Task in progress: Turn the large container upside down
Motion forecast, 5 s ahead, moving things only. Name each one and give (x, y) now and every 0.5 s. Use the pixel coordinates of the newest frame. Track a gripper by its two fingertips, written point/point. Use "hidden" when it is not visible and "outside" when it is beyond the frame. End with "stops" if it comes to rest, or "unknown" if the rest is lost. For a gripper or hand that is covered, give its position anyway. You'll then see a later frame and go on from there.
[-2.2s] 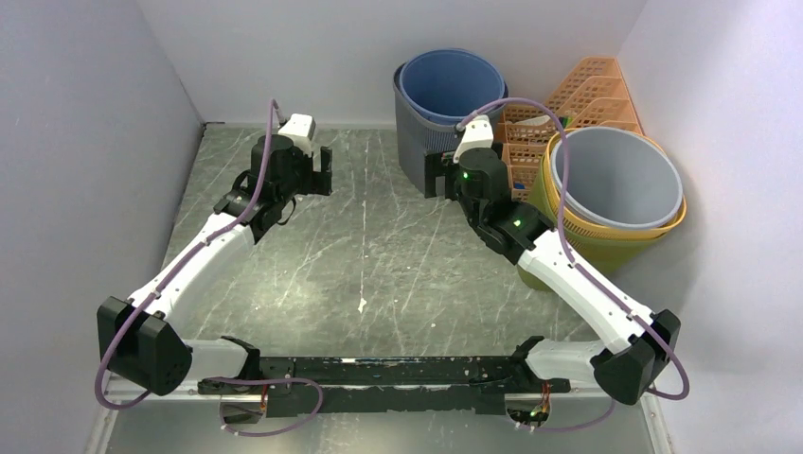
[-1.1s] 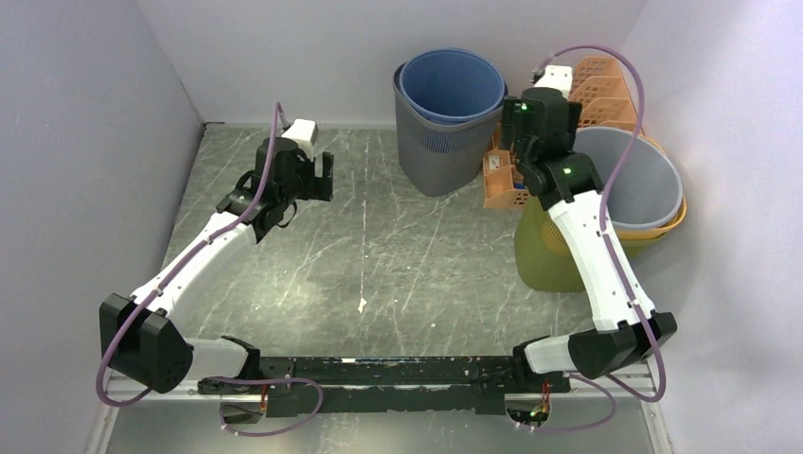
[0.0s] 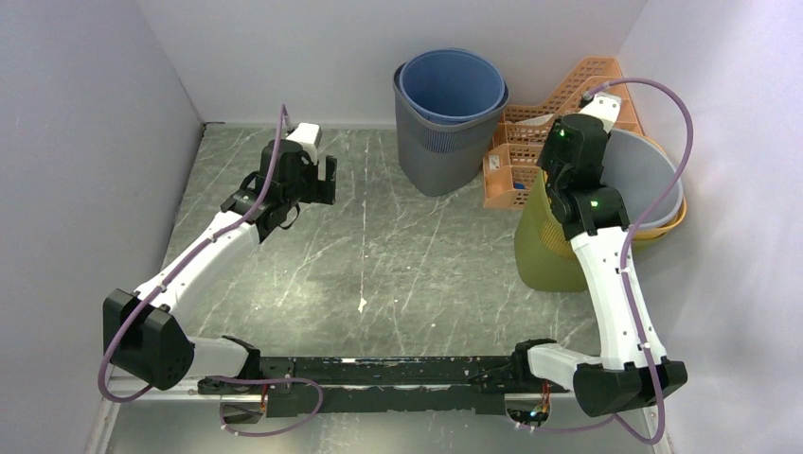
light gray round bin: (602, 198) (604, 198) (618, 189) (642, 171) (678, 122) (636, 84) (517, 93) (452, 131) (387, 181) (337, 209) (311, 220)
robot's left gripper: (299, 179)/(334, 186) (299, 182)/(334, 189) (298, 183)/(333, 190) (298, 184)/(333, 190) (297, 175)/(333, 181) (258, 143)/(301, 145) (229, 111)/(276, 110) (239, 102)/(286, 102) (220, 97)/(269, 95) (192, 96)/(244, 90) (185, 94)/(238, 87)
robot's right gripper: (557, 147)/(577, 153) (557, 147)/(577, 154) (563, 146)/(567, 148) (603, 124)/(607, 125) (727, 58)/(732, 60) (621, 49)/(626, 49) (527, 60)/(531, 59) (476, 43)/(479, 42) (321, 136)/(324, 135) (312, 180)/(315, 178) (318, 181)/(320, 181)

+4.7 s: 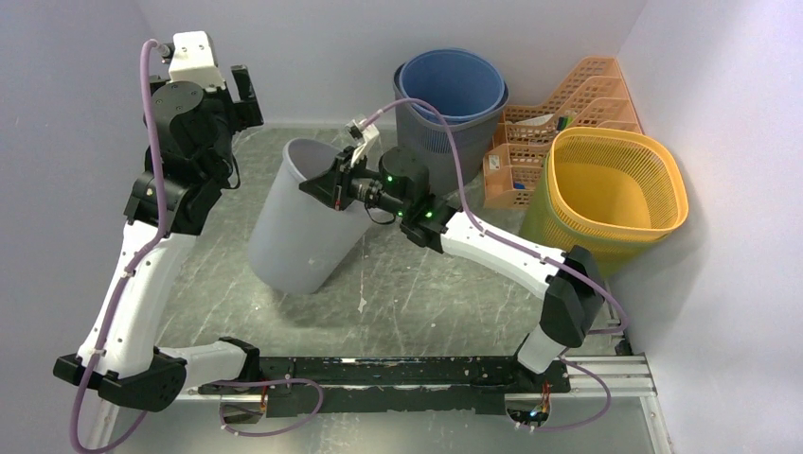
light gray round bin: (311, 216) (311, 224) (303, 231) (291, 236) (273, 231) (302, 204) (336, 203) (351, 210) (354, 212) (340, 212) (339, 212)
robot's left gripper: (189, 95)/(242, 89) (185, 96)/(238, 89) (191, 103)/(243, 97) (195, 105)/(246, 100) (193, 103)/(245, 97) (192, 103)/(245, 98) (200, 111)/(251, 107) (209, 116)/(259, 114) (226, 117)/(273, 117) (253, 114)/(297, 120) (260, 107)/(304, 116)
robot's right gripper: (302, 183)/(304, 181) (344, 185)/(346, 185) (347, 202)/(349, 203) (340, 215)/(340, 215) (314, 201)/(314, 201) (361, 197)/(361, 197) (392, 228)/(394, 233) (408, 235)/(411, 245) (411, 221)/(417, 229) (394, 224)/(415, 225) (400, 256)/(422, 252)

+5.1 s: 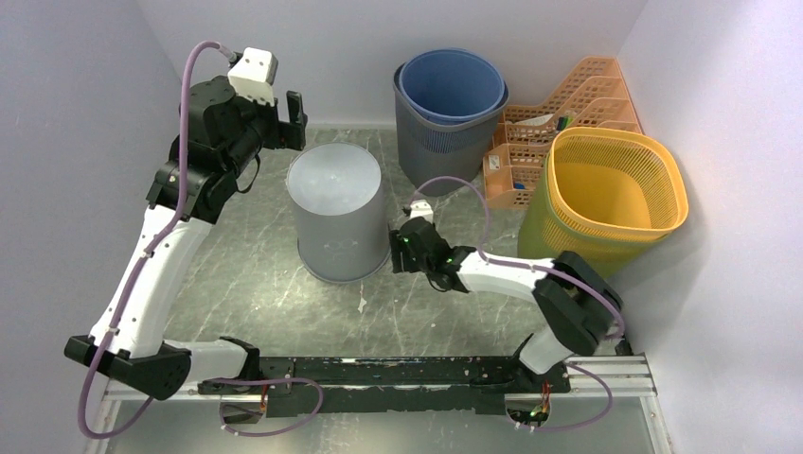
light gray round bin: (339, 212) (298, 189) (246, 152) (248, 150) (245, 144) (244, 144) (231, 132) (227, 128) stops
robot's left gripper: (262, 107)/(306, 117) (264, 113)/(307, 127) (269, 128)/(310, 143) (277, 135)/(316, 149) (297, 178)/(331, 187) (283, 194)/(316, 191) (262, 186)/(292, 176) (239, 181)/(269, 170) (247, 166)/(281, 159) (301, 189)/(334, 193) (311, 200)/(344, 208)
robot's right gripper: (393, 257)/(414, 252) (323, 240)/(343, 234) (262, 207)/(280, 198) (291, 238)/(311, 227) (340, 207)/(366, 200) (398, 191)/(425, 190) (412, 192)/(440, 190) (419, 199)/(448, 197) (423, 189)/(456, 184) (469, 147)/(513, 148) (513, 140)/(559, 147)

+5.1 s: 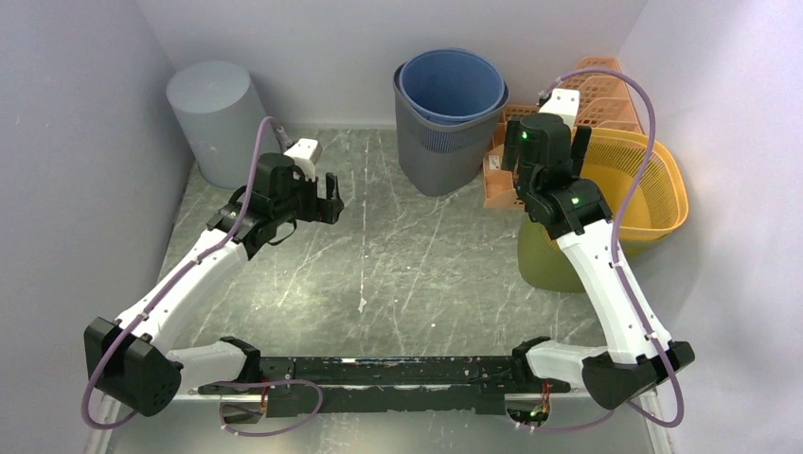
yellow slatted basket: (604, 202) (604, 202) (604, 205) (598, 208) (581, 192) (595, 197) (618, 191) (646, 167) (620, 132) (537, 108) (461, 132)
olive green slatted basket: (593, 213) (593, 213) (594, 216) (585, 217) (560, 201) (563, 217) (562, 226) (556, 227) stops
robot's left gripper: (310, 199)/(343, 206) (308, 207)/(341, 215) (307, 207)/(340, 215) (306, 208)/(339, 216) (306, 208)/(339, 216) (307, 208)/(340, 217) (308, 209)/(341, 217) (307, 208)/(340, 216) (299, 194)/(334, 202) (275, 149)/(316, 155) (247, 135)/(292, 140)
robot's right gripper: (523, 148)/(565, 155) (537, 164)/(576, 172) (555, 164)/(557, 164) (566, 152)/(567, 152) (570, 136)/(572, 137) (555, 153)/(557, 153) (602, 126)/(605, 127) (643, 123)/(646, 123) (647, 117)/(649, 117) (556, 93)/(557, 92) (486, 106)/(487, 105)

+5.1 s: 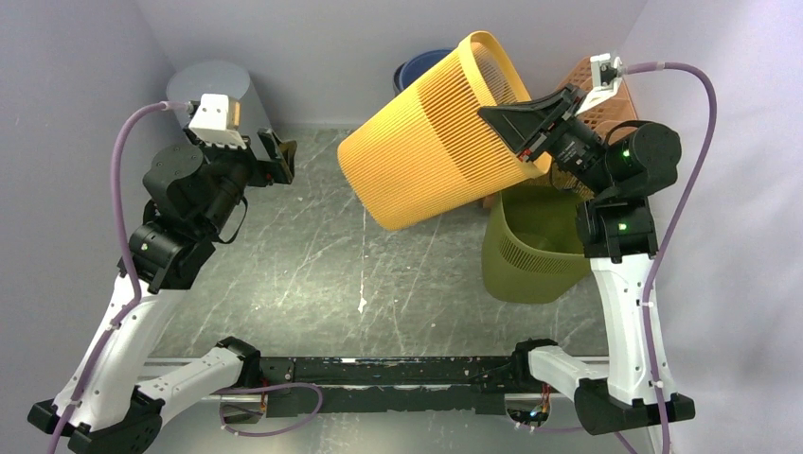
yellow slatted basket: (445, 137) (392, 180) (356, 213) (353, 209) (356, 207) (360, 206) (358, 205) (356, 202) (356, 197) (371, 198) (405, 196)
robot's left gripper: (249, 137)/(294, 142) (253, 139)/(297, 143) (241, 144)/(286, 145) (239, 151)/(284, 151) (253, 157)/(297, 165) (353, 155)/(381, 186) (393, 182)/(414, 217) (397, 198)/(414, 224) (398, 214)/(398, 215) (392, 211)/(392, 212) (397, 194)/(397, 194)
robot's right gripper: (482, 106)/(483, 105) (366, 155)/(367, 154) (328, 193)/(329, 192) (308, 218)/(330, 202) (346, 189)/(383, 171) (453, 158)/(494, 162) (487, 160)/(526, 168) (503, 167)/(542, 176) (517, 175)/(557, 186) (529, 185)/(570, 197) (537, 188)/(579, 201)

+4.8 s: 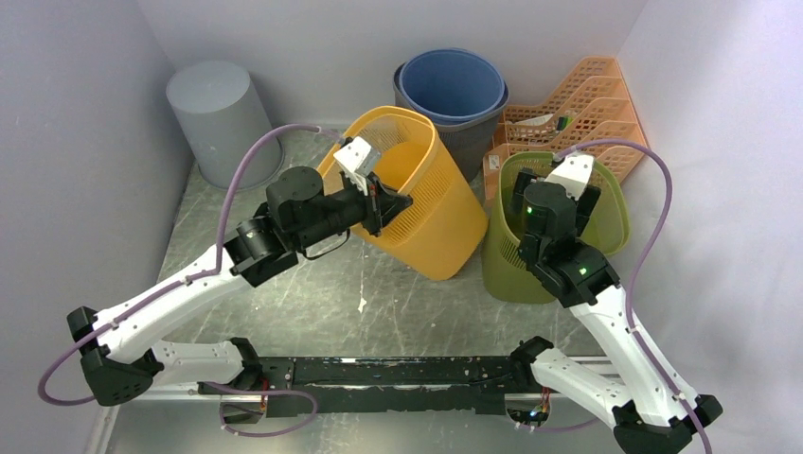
yellow slatted basket: (406, 192) (404, 202) (398, 217) (385, 223) (379, 215) (410, 226) (381, 198) (361, 191) (355, 207) (347, 202) (345, 201)
olive green slatted basket: (553, 226) (554, 226) (555, 226) (555, 226) (555, 226) (573, 229) (573, 229) (573, 229) (573, 229) (573, 229) (567, 227)
robot's left gripper: (410, 198)/(410, 198) (369, 187)/(370, 187) (349, 211)/(349, 211) (315, 210)/(315, 210) (320, 194)/(320, 194) (356, 200)/(356, 200) (315, 202)/(315, 202) (307, 221)/(304, 214) (308, 240)/(306, 225) (272, 197)/(285, 183) (235, 160)/(259, 148)
robot's right gripper: (533, 187)/(574, 200) (541, 187)/(583, 201) (539, 188)/(580, 201) (537, 185)/(578, 198) (534, 185)/(574, 197) (536, 185)/(577, 198) (536, 187)/(576, 200) (533, 187)/(574, 199) (530, 187)/(571, 199) (519, 188)/(559, 197) (482, 183)/(518, 183)

